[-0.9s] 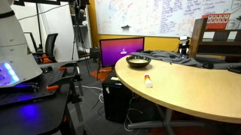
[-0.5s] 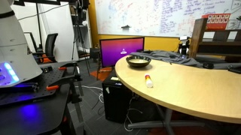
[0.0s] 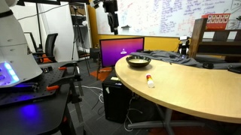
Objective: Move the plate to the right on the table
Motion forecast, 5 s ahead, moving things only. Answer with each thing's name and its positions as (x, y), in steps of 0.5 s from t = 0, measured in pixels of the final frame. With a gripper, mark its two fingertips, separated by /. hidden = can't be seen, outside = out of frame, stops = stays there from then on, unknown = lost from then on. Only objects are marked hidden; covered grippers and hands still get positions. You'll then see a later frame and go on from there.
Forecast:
black-rimmed deep plate: (139, 62) (139, 62) (139, 62) (139, 62) (140, 61) (148, 62) (162, 67) (177, 74) (181, 76) stops
gripper: (117, 35)/(113, 32) (127, 54)/(127, 48) (132, 64)/(134, 57) (133, 67)/(135, 63) (136, 66)/(136, 65) (143, 64)/(143, 63) (158, 72)/(158, 71) (165, 77)/(166, 76) (163, 77)/(166, 75) (159, 78)/(169, 72) (144, 60)/(153, 55)

